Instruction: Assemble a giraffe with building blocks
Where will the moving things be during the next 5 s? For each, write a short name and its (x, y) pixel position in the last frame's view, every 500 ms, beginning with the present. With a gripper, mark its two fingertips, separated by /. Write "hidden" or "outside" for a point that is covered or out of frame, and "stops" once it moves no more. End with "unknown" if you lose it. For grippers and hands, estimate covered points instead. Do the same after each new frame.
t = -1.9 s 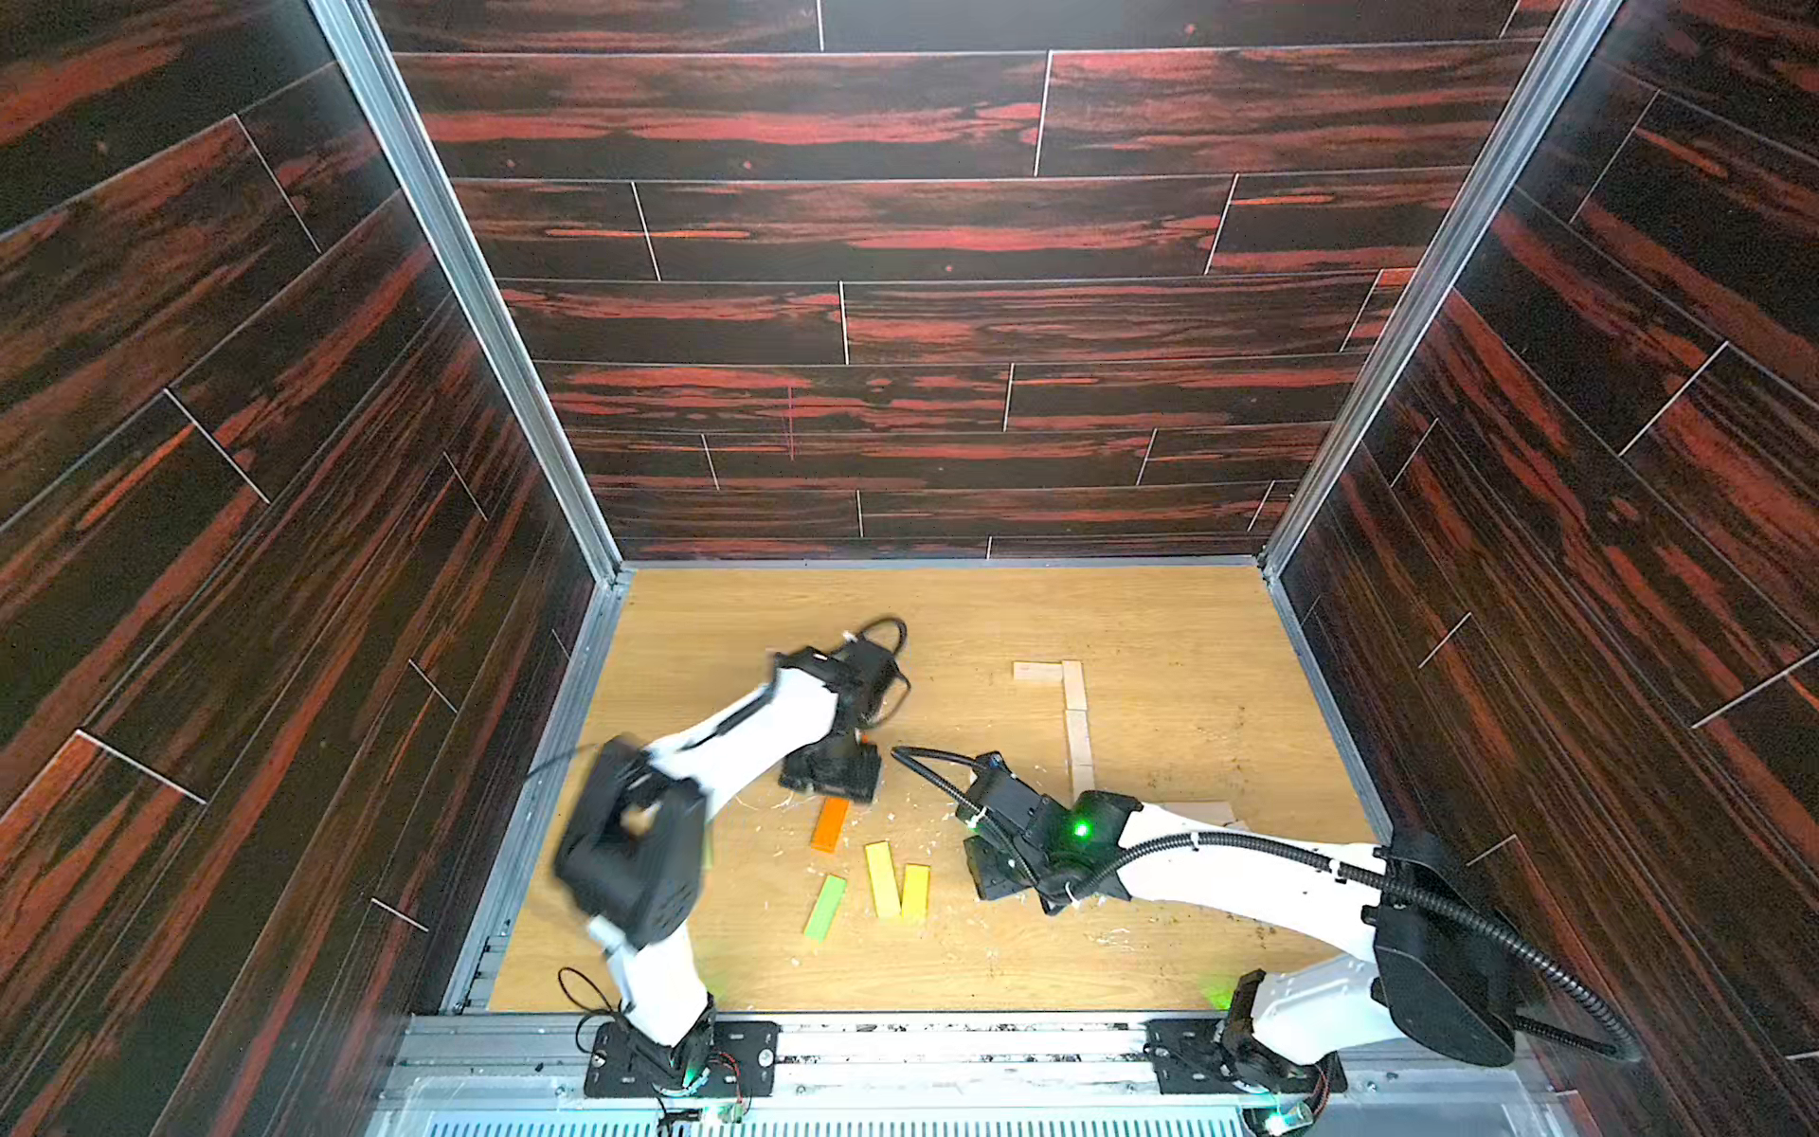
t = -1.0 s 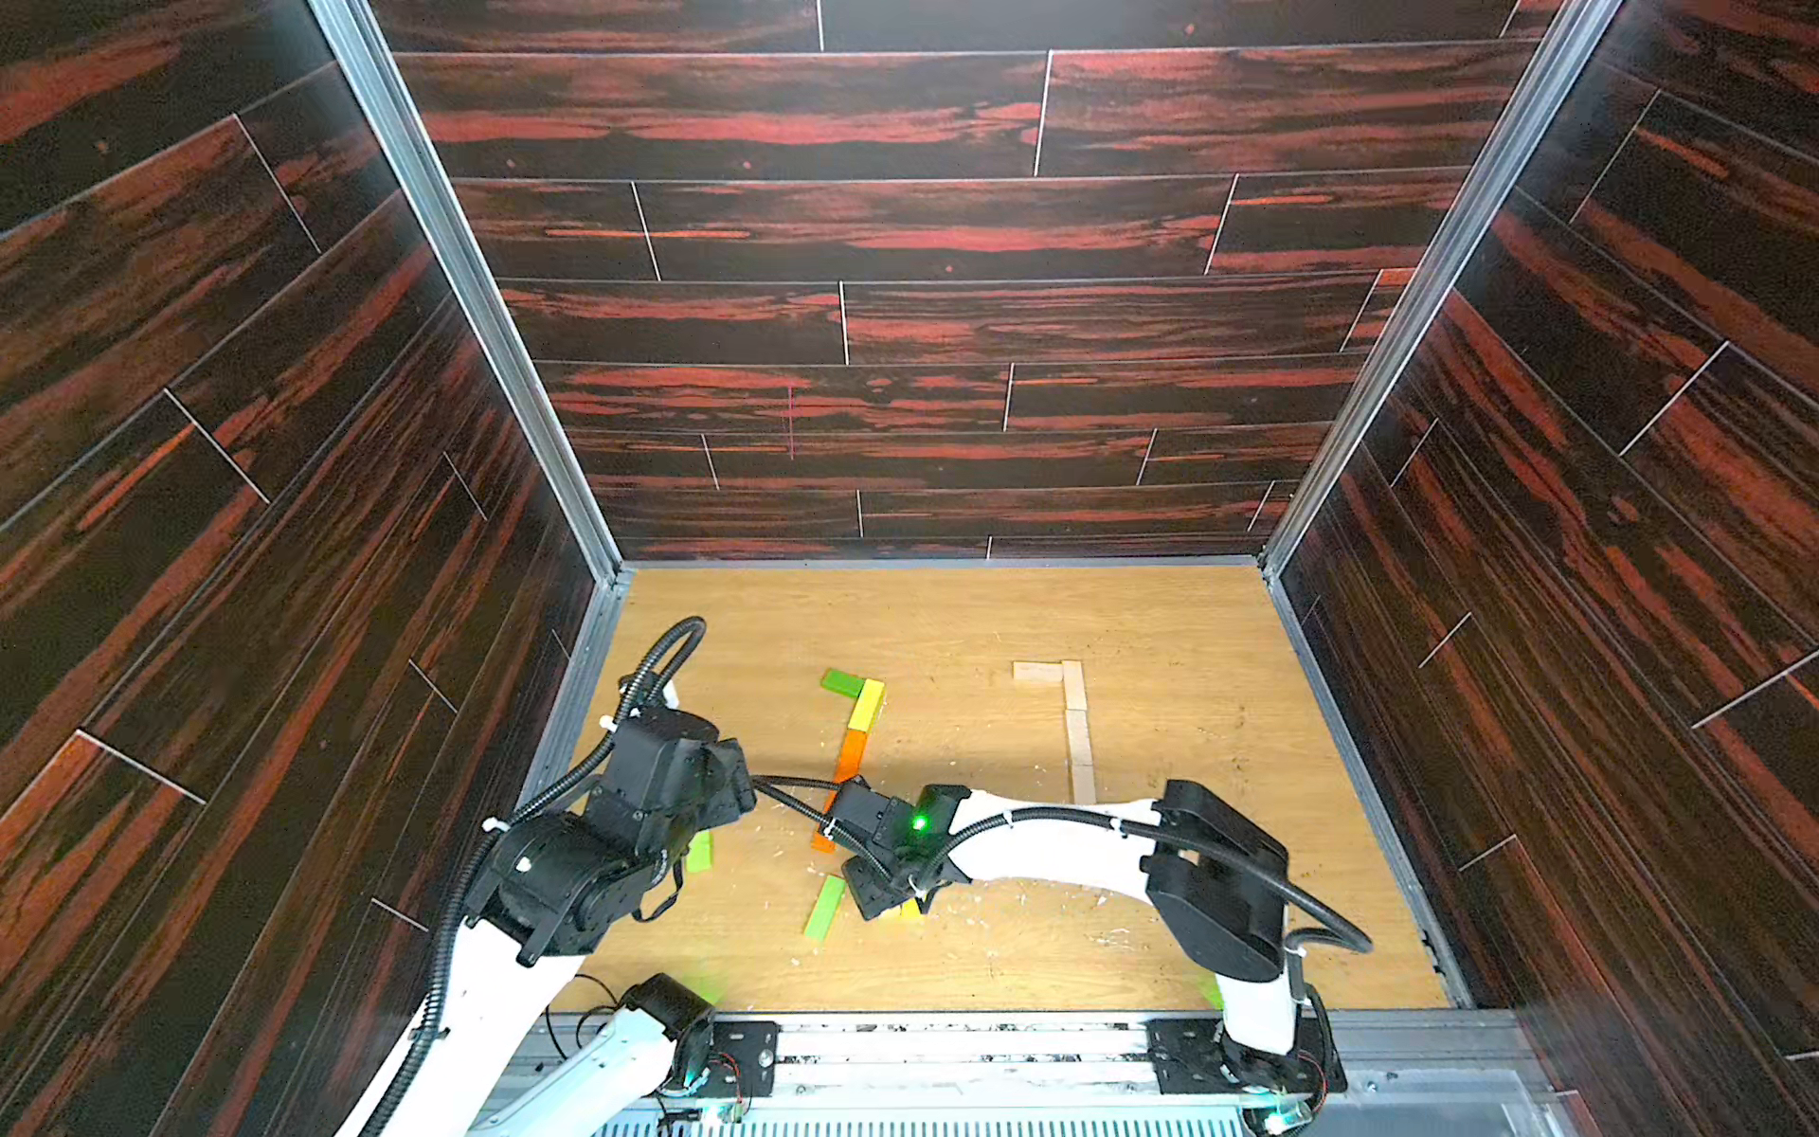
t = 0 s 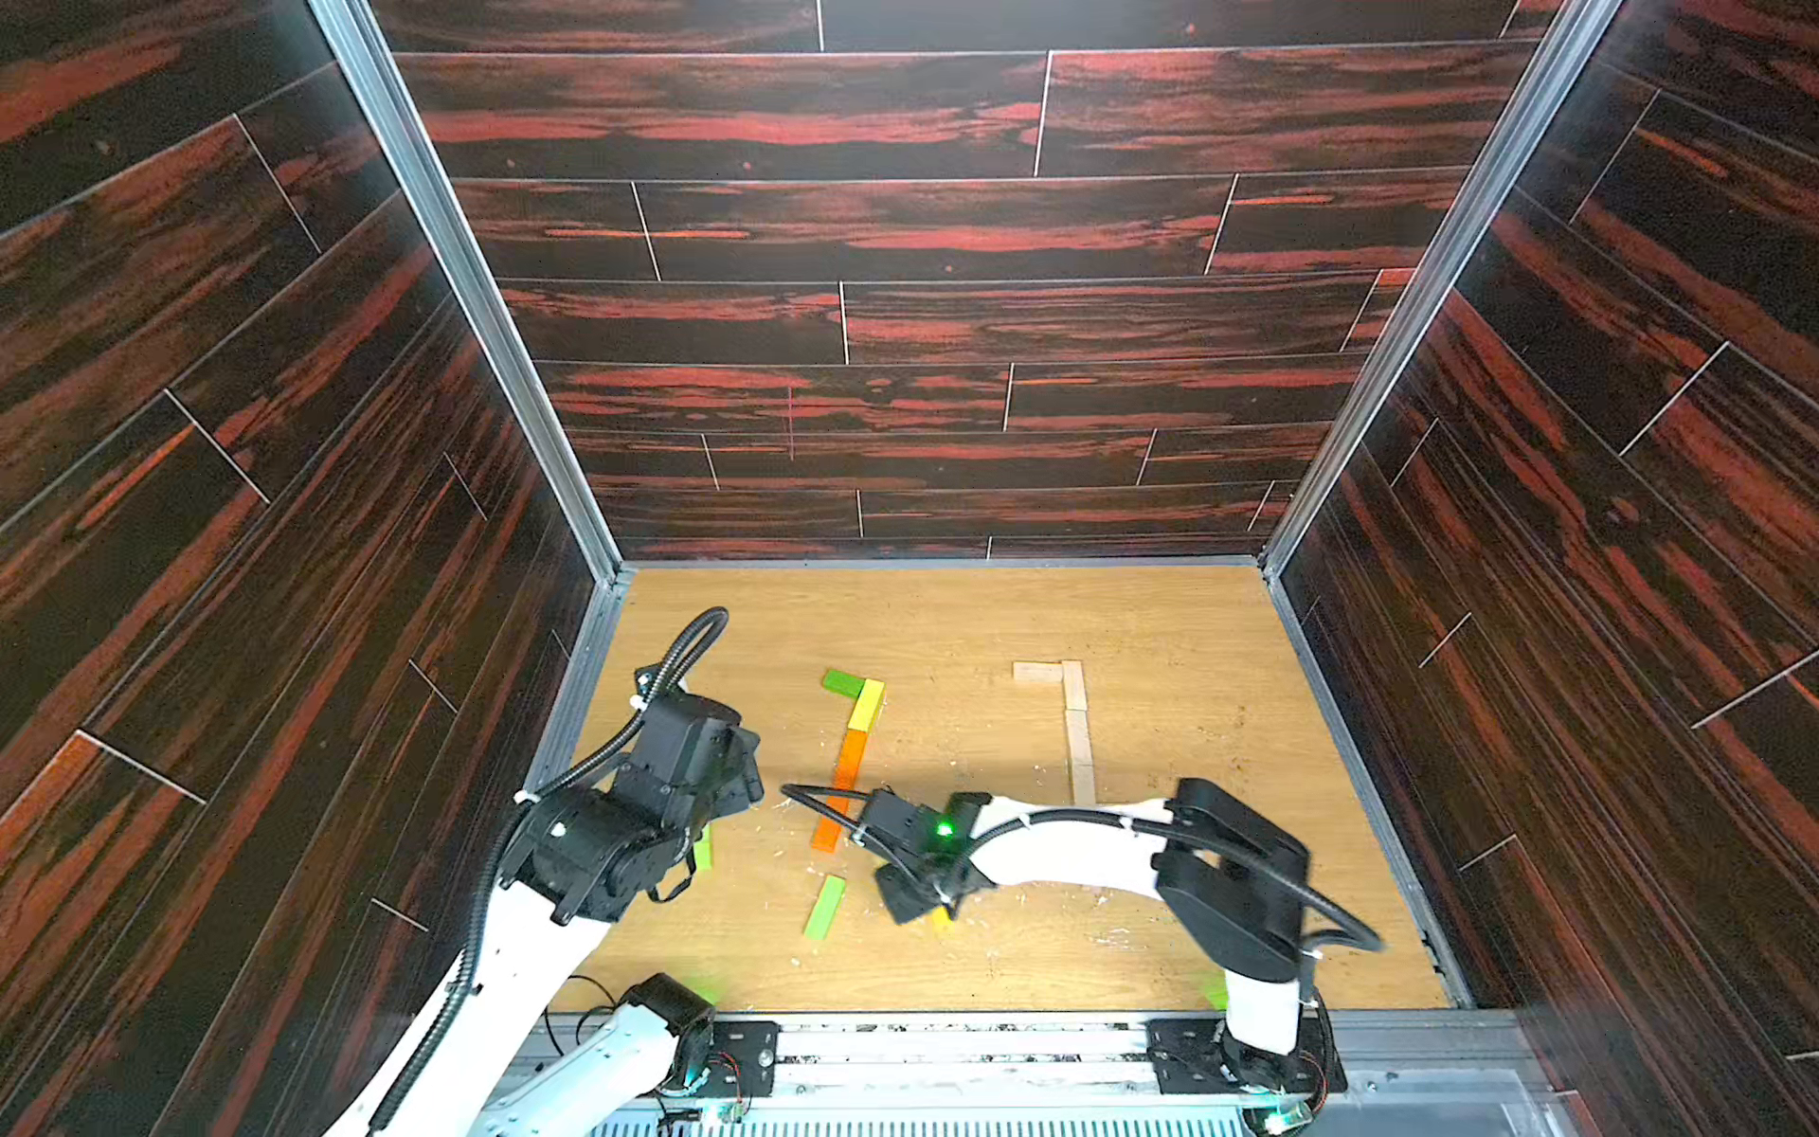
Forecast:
long yellow block: hidden (887, 898) (881, 873) (867, 861) stops
robot's right gripper: (897, 894)/(915, 884) (898, 915)/(912, 898) (883, 882)/(894, 864) (869, 872)/(879, 854) (867, 871)/(881, 848) stops

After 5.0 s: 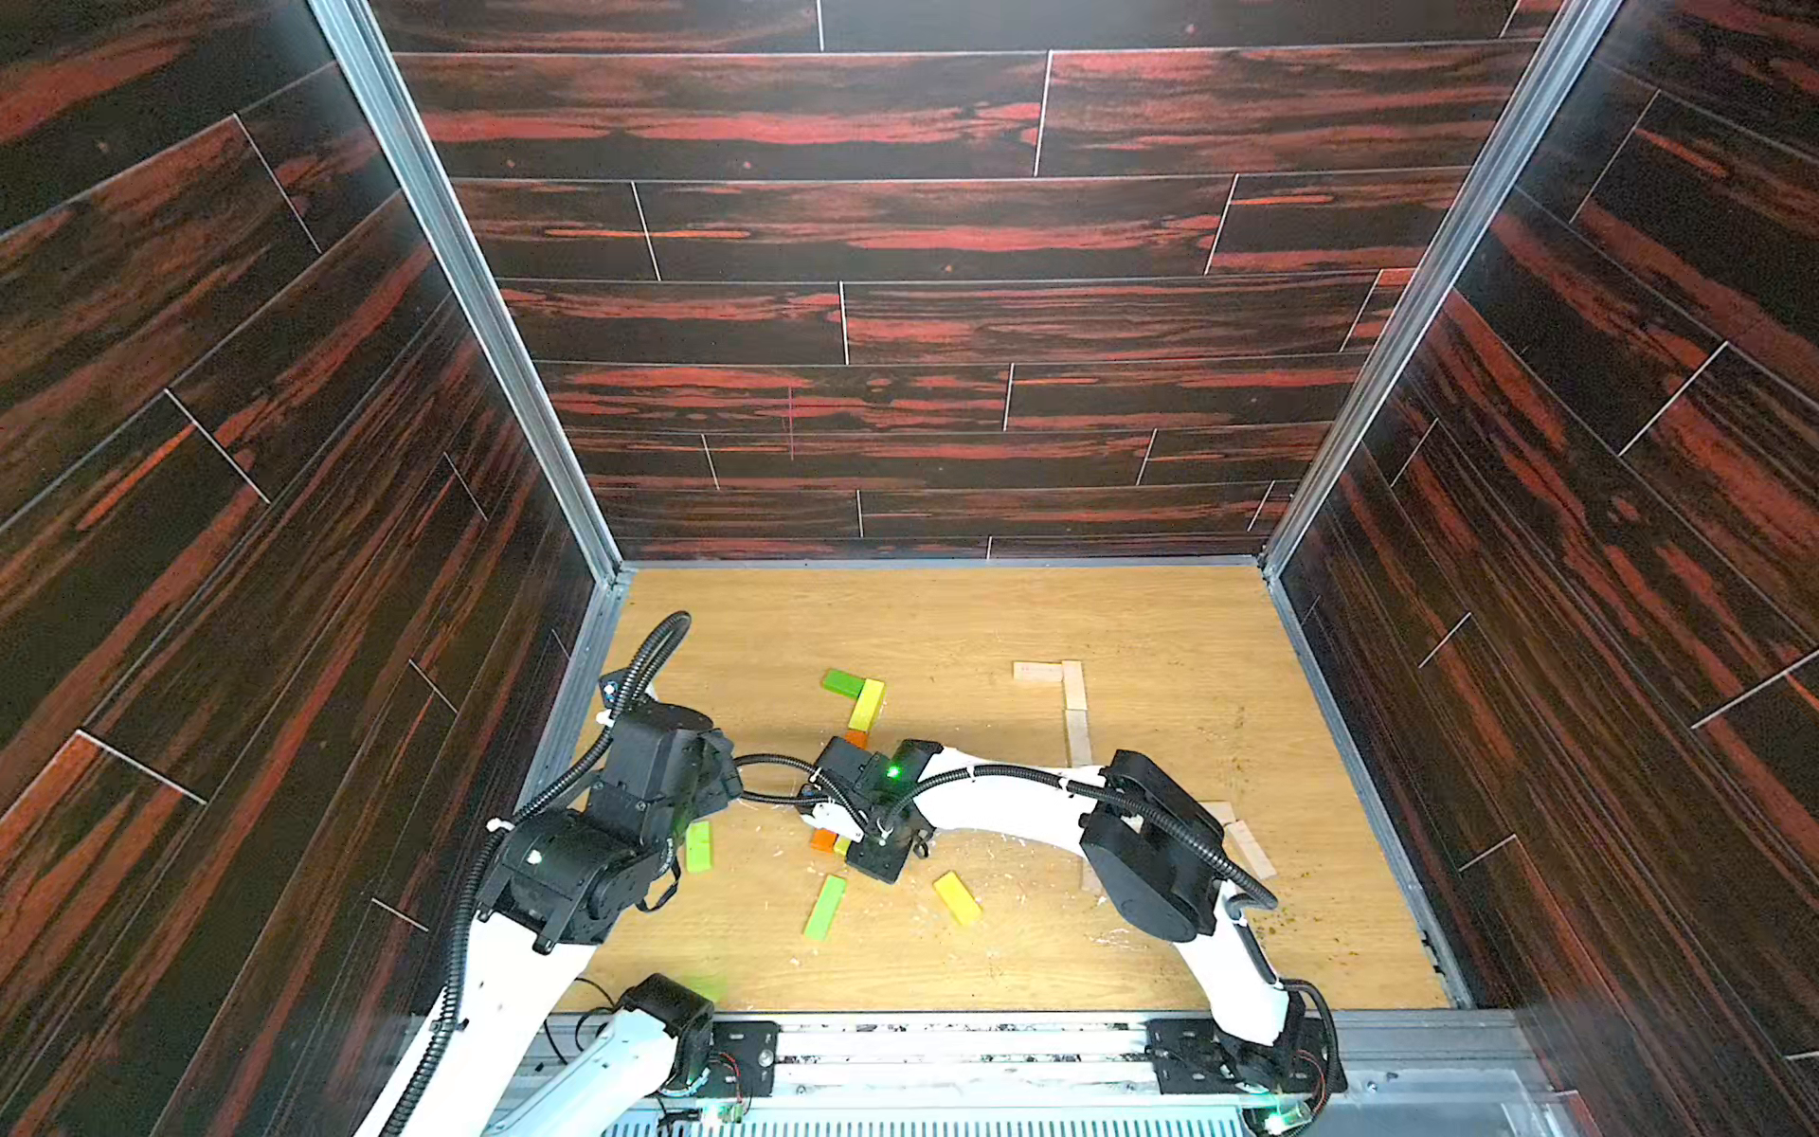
short yellow block: (958, 898) (958, 898) (958, 898) (958, 898) (958, 898) (957, 898) (951, 896) (933, 884) (920, 877) stops
robot's left gripper: (647, 769)/(717, 745) (646, 769)/(717, 745) (645, 771)/(716, 746) (632, 783)/(713, 749) (643, 865)/(710, 824) (655, 854)/(717, 812) (660, 833)/(722, 789) (656, 821)/(718, 775) stops
robot's right gripper: (867, 857)/(876, 836) (867, 856)/(875, 836) (864, 859)/(877, 828) (880, 849)/(900, 817) (932, 877)/(955, 849) (951, 903)/(976, 878) (945, 911)/(965, 891) (935, 899)/(947, 883) (923, 888)/(934, 870) stops

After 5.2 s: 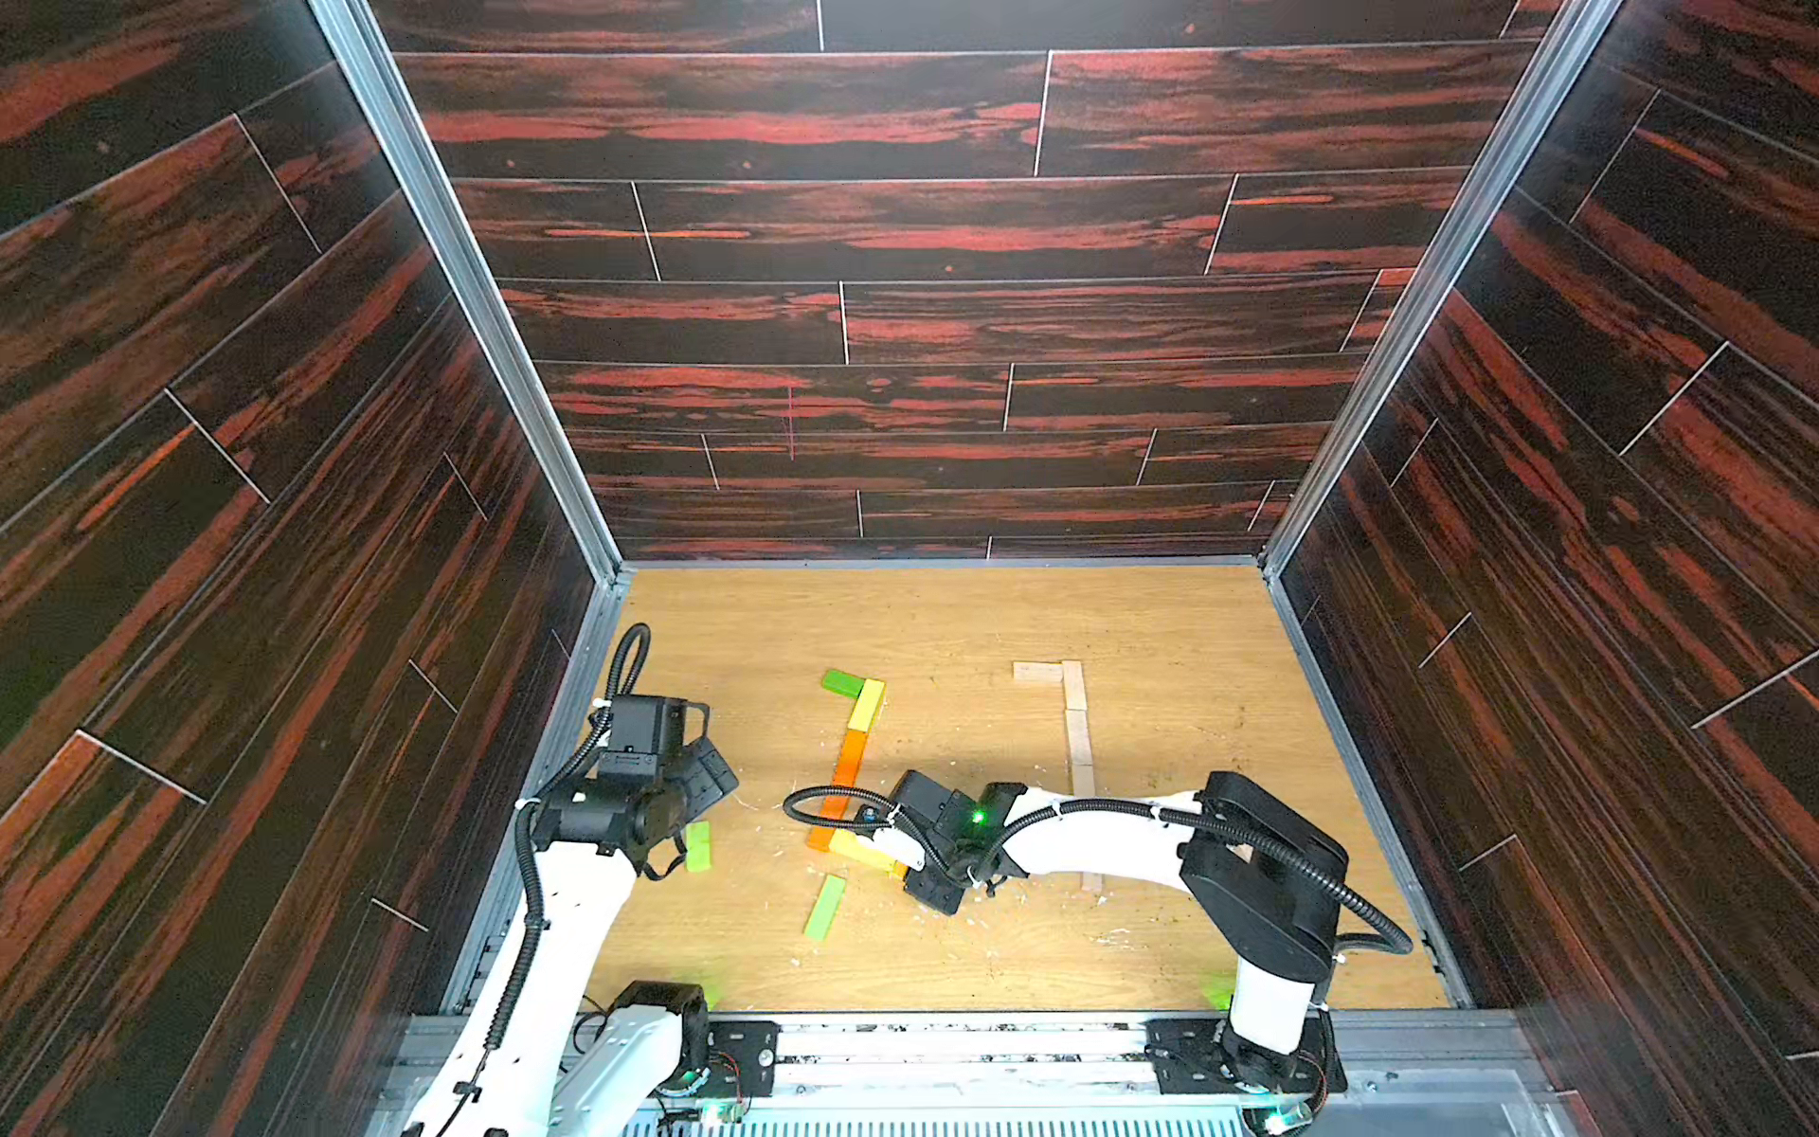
short light green block: (699, 844) (699, 844) (699, 844) (699, 844) (699, 844) (717, 836) (735, 829) (771, 859) (799, 885) (819, 903) (817, 898)
robot's left gripper: (650, 816)/(714, 770) (650, 815)/(714, 770) (641, 816)/(709, 770) (639, 834)/(707, 793) (652, 853)/(714, 826) (699, 851)/(728, 837) (727, 834)/(750, 826) (763, 863)/(787, 861) (777, 890)/(801, 894) (809, 904)/(831, 912) (787, 890)/(832, 909)
robot's right gripper: (918, 877)/(926, 858) (916, 875)/(929, 848) (922, 878)/(937, 845) (940, 867)/(960, 834) (955, 863)/(978, 832) (960, 855)/(985, 826) stops

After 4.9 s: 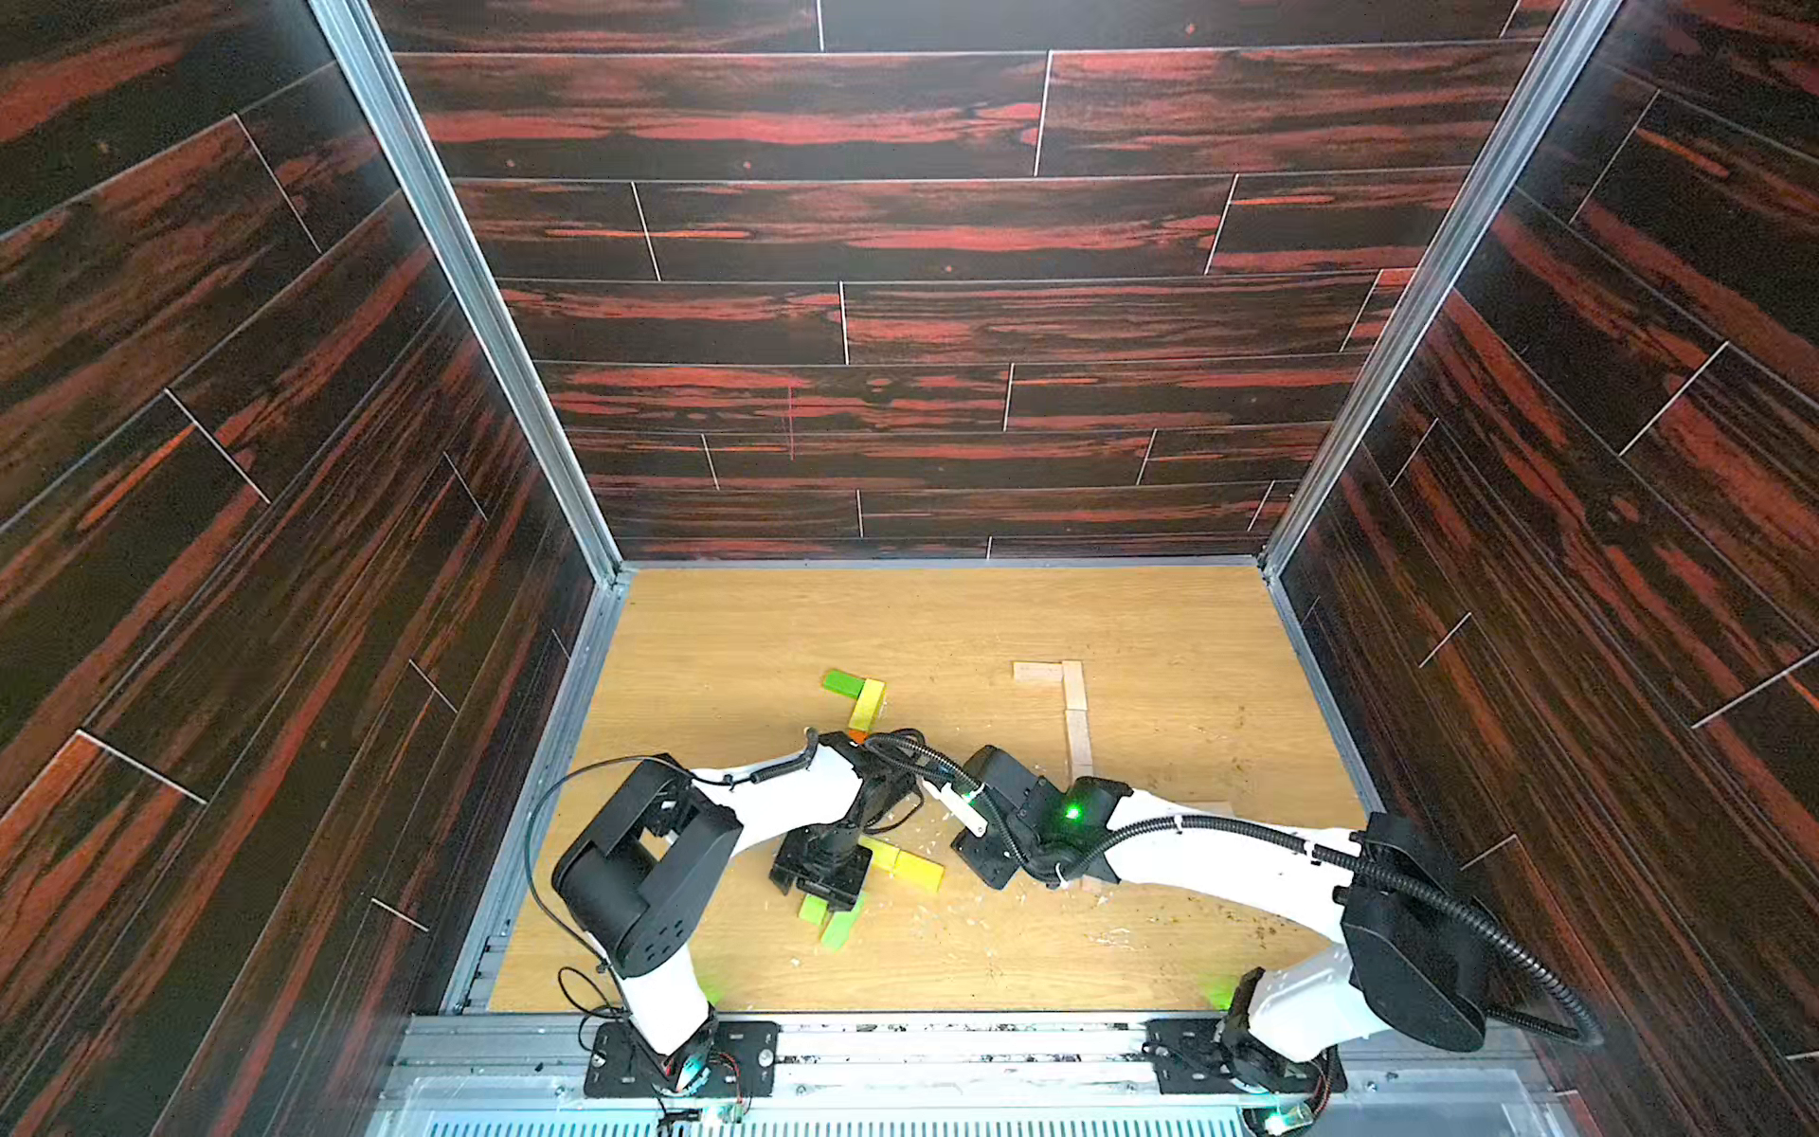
robot's left gripper: (790, 891)/(832, 909) (802, 895)/(821, 903) (795, 887)/(815, 897) (793, 882)/(812, 892) (791, 872)/(813, 884) (780, 864)/(815, 885) (801, 780)/(857, 800) (796, 873)/(851, 881) (831, 905)/(888, 911) (839, 937)/(867, 939) (865, 961)/(885, 964)
robot's right gripper: (960, 842)/(984, 814) (961, 842)/(986, 814) (964, 842)/(988, 814) (965, 842)/(989, 814) (965, 842)/(990, 814) (965, 842)/(990, 814) (965, 838)/(990, 810) (986, 843)/(1013, 817) (1001, 853)/(1030, 828) stops

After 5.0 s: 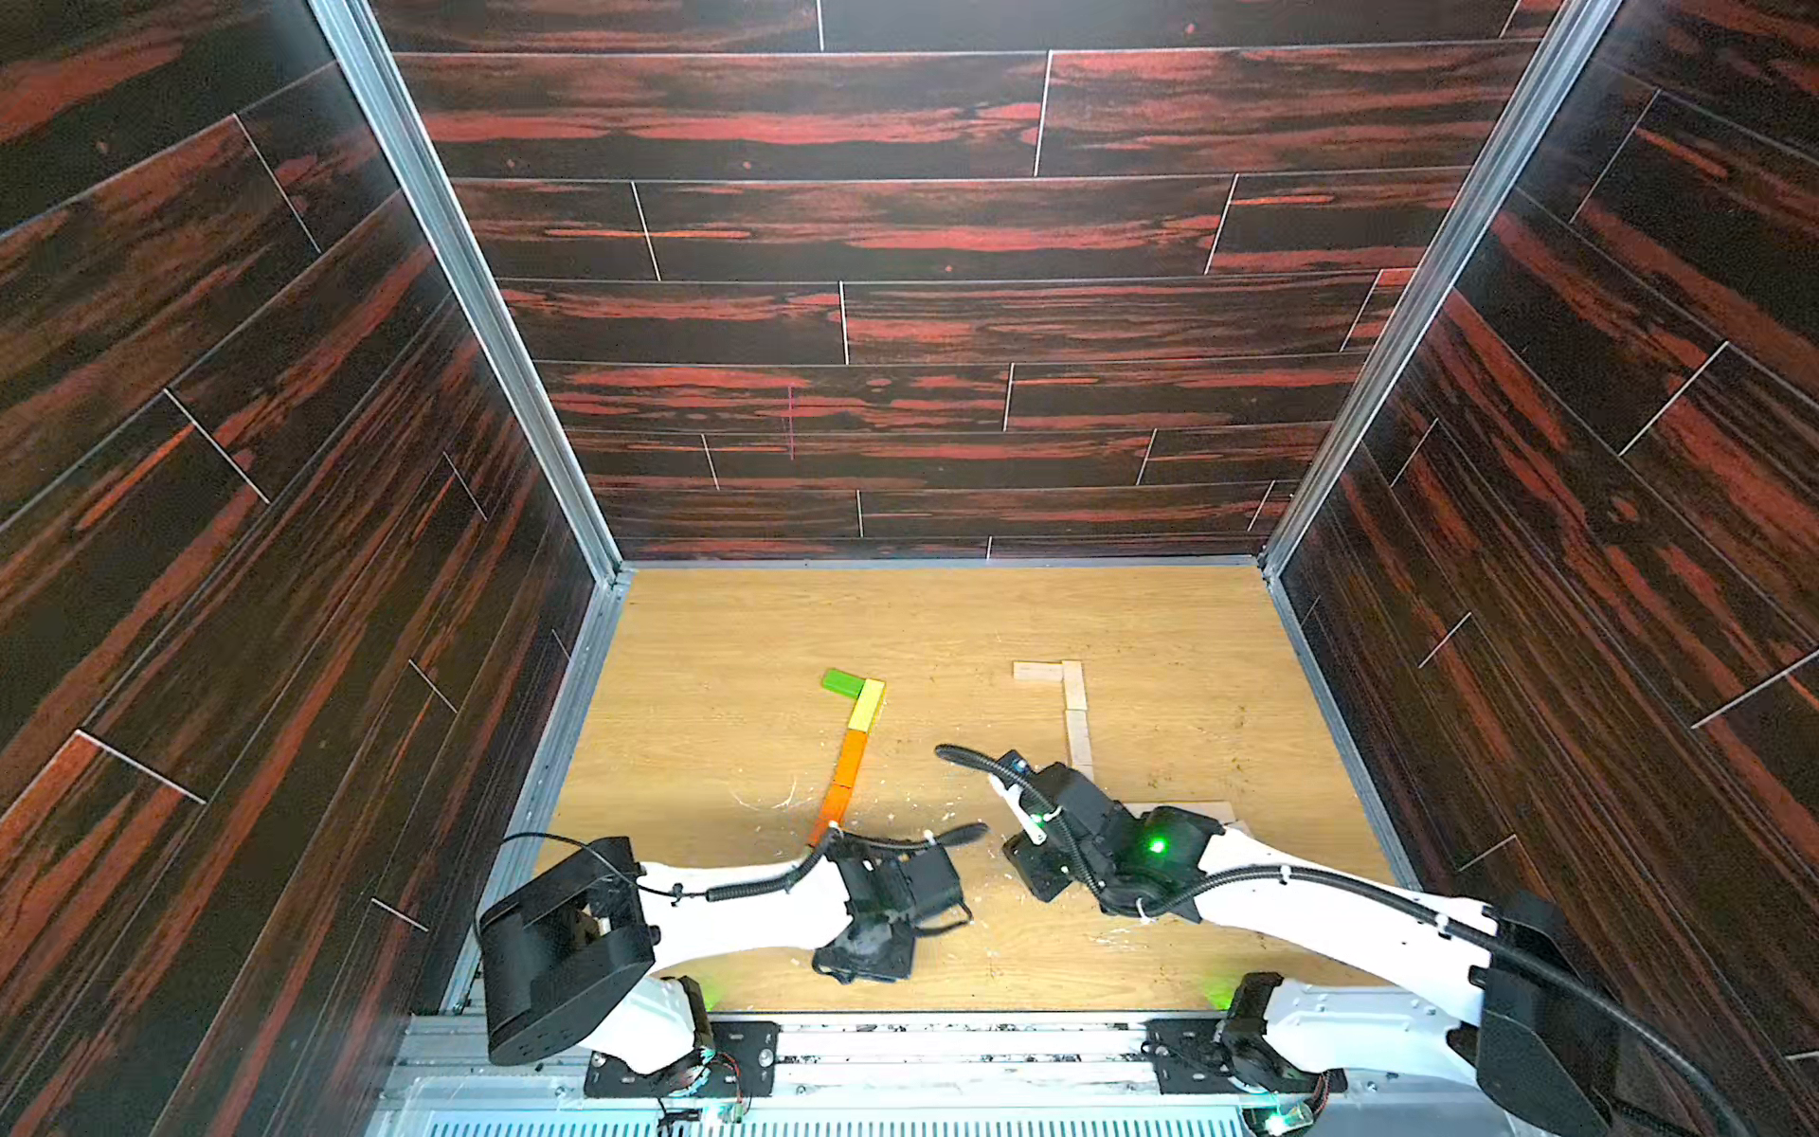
robot's left gripper: (865, 961)/(885, 964) (911, 961)/(932, 963) (912, 960)/(939, 962) (900, 953)/(956, 956) (914, 943)/(947, 944) (916, 943)/(939, 944) (918, 938)/(938, 939) (918, 931)/(938, 931) (919, 928)/(939, 929) (917, 925)/(948, 926) (905, 899)/(959, 900)

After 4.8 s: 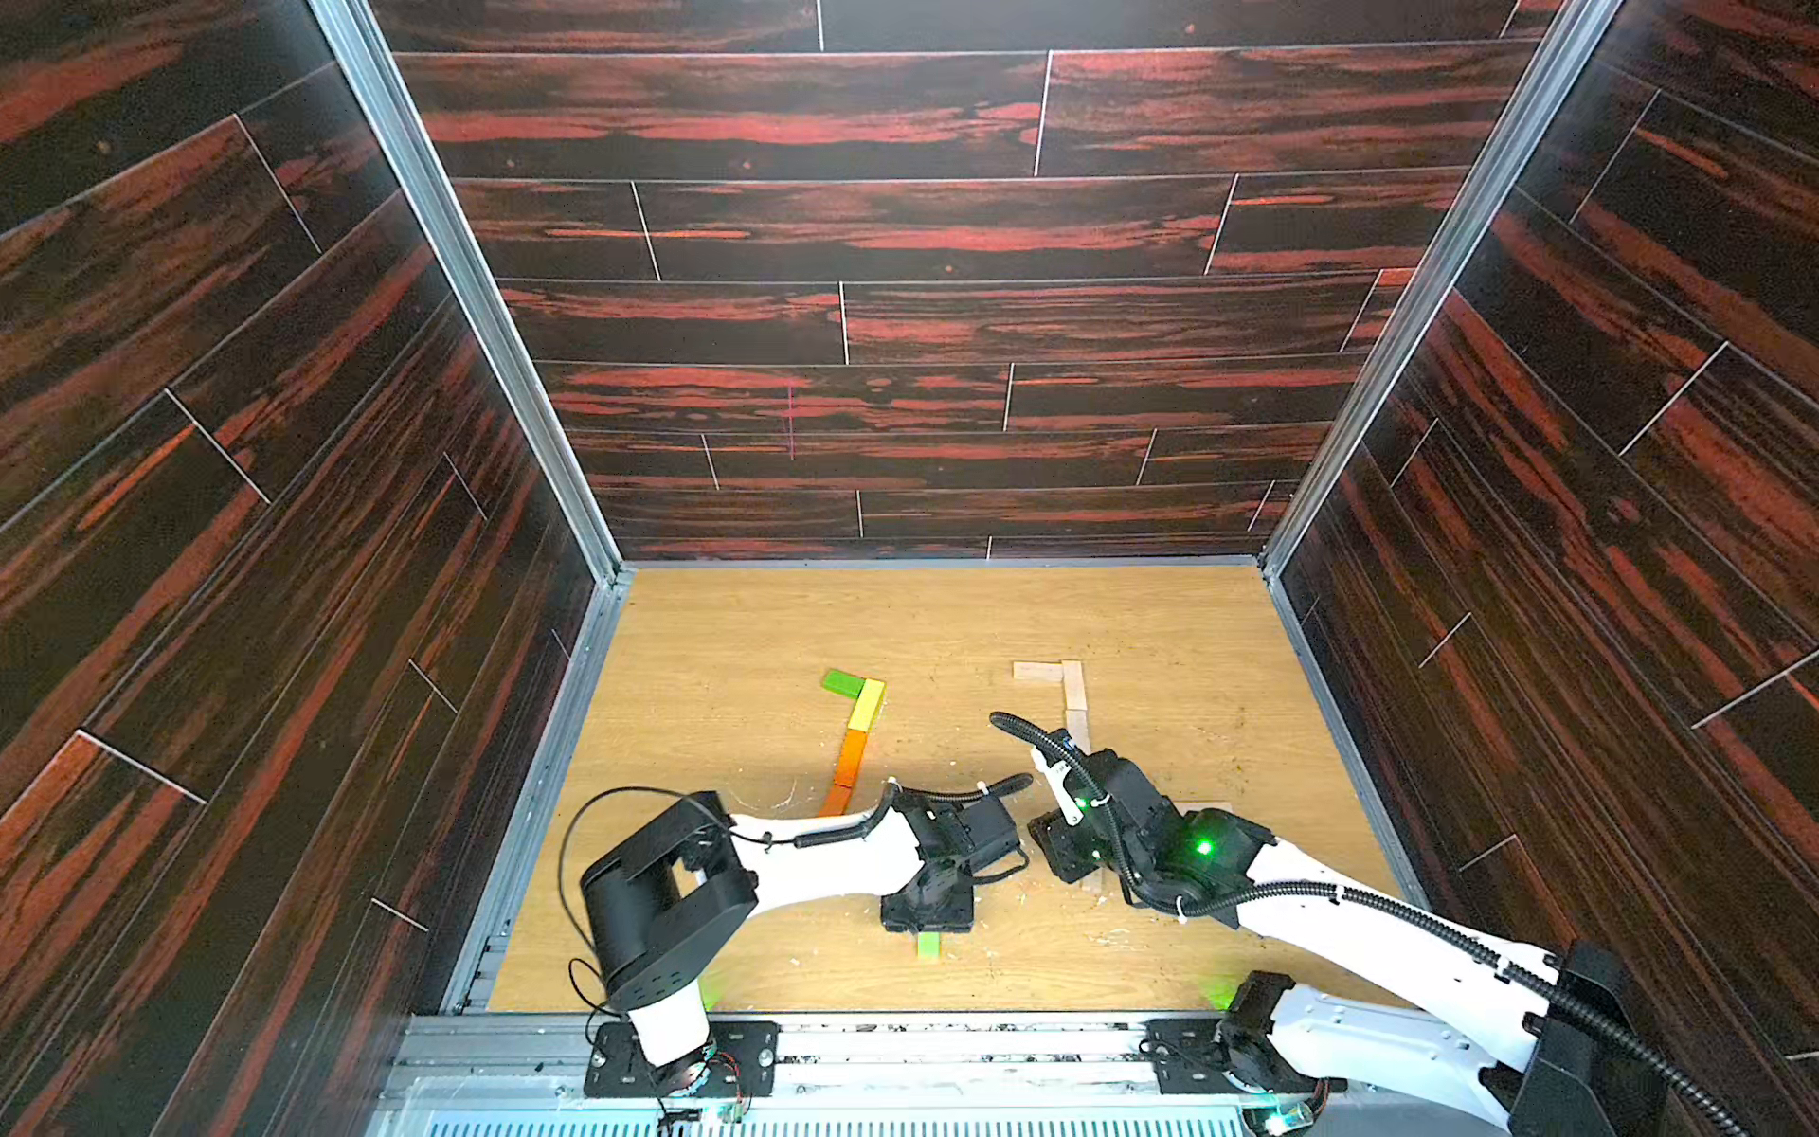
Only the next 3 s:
robot's left gripper: (911, 918)/(952, 918) (862, 817)/(927, 817) (611, 748)/(675, 708) (553, 819)/(617, 761) (557, 811)/(621, 757) (619, 763)/(682, 731) (638, 730)/(704, 705)
robot's right gripper: (1032, 821)/(1065, 805) (1037, 803)/(1071, 789) (1173, 703)/(1217, 714) (1238, 726)/(1295, 748) (1214, 716)/(1273, 733) (1215, 695)/(1273, 710) (1205, 694)/(1276, 713)

